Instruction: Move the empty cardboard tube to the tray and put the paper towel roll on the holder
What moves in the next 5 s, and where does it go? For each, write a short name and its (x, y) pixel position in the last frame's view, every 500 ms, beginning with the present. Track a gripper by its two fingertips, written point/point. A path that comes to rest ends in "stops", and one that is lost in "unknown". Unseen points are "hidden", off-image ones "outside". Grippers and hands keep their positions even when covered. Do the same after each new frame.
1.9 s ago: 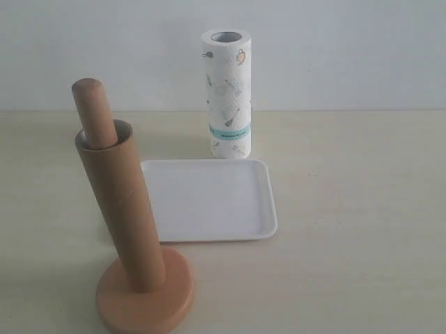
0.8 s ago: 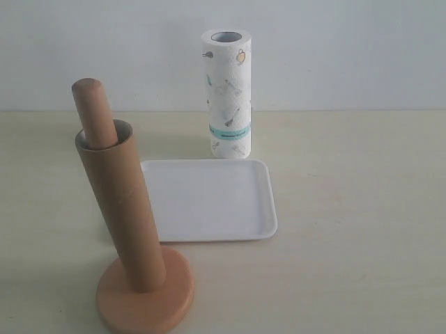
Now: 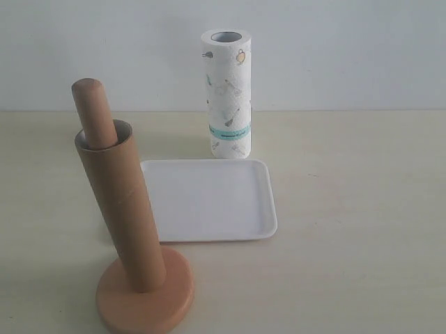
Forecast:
brown cardboard tube: (124, 207) (124, 207) (124, 207) (124, 207) (124, 207) (124, 207) (124, 207) (124, 207) (124, 207) (125, 203) (112, 135)
robot's left gripper: outside outside (21, 169)/(24, 171) (30, 167)/(33, 168) (49, 205)/(52, 207) (67, 215)/(72, 220) (47, 195)/(94, 239) (87, 175)/(124, 214) (130, 180)/(164, 226) (137, 184)/(157, 209) (132, 131)/(152, 152)

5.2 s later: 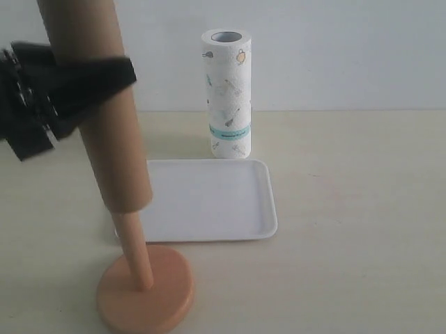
brown cardboard tube: (102, 92) hidden hidden (1, 38) (8, 4) (21, 88) (42, 77) (64, 88) (86, 117) (91, 83) (140, 46)
robot's left gripper: (114, 53)/(136, 71) outside outside outside outside/(20, 29) (14, 71)/(30, 108) (47, 66)/(62, 99) (88, 94)/(86, 125) (111, 110)/(115, 136) (106, 69)/(114, 95) (166, 12)/(179, 44)

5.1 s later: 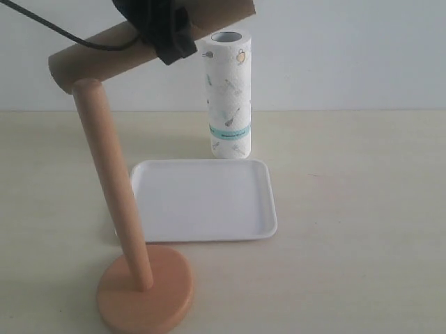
brown cardboard tube: (152, 39) (182, 80) (196, 130) (200, 167) (200, 159) (200, 139) (180, 155) (182, 167) (188, 185) (189, 194) (190, 195)
robot's left gripper: (176, 22)/(189, 54) (205, 63)/(218, 93) (223, 125)/(227, 154) (225, 164)/(227, 191) (219, 163)/(225, 189) (214, 107)/(220, 136) (195, 138)/(198, 161) (209, 162)/(211, 183) (210, 168)/(215, 194) (212, 126)/(219, 151) (147, 4)/(149, 7)

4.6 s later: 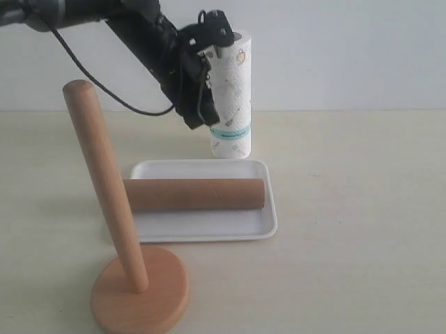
robot's left gripper: (209, 107)/(215, 126) outside outside outside outside outside outside outside stops

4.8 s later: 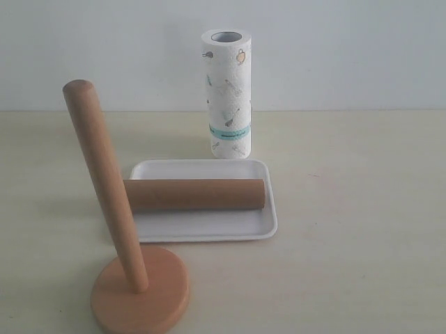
robot's right gripper: outside outside outside outside outside (404, 78)/(406, 77) (265, 107)/(279, 101) (217, 112)/(265, 94) (207, 93)/(253, 75) (204, 89)/(248, 76) (204, 90)/(237, 80)

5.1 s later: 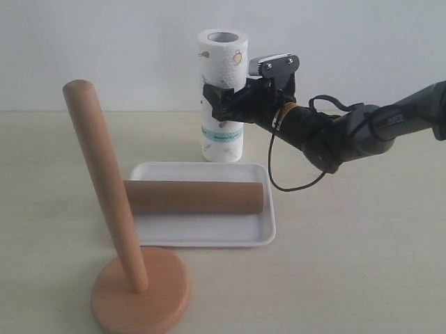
printed white paper towel roll: (222, 95) (236, 87) (250, 79) (267, 76) (289, 72) (300, 35) (245, 36) (168, 16) (98, 17) (64, 45) (69, 73)
robot's right gripper: (204, 89)/(237, 81) (207, 84)/(239, 80) (228, 62)/(258, 55) (253, 56)/(278, 53) (273, 66)/(290, 58) outside (181, 27)/(203, 0) outside outside outside outside

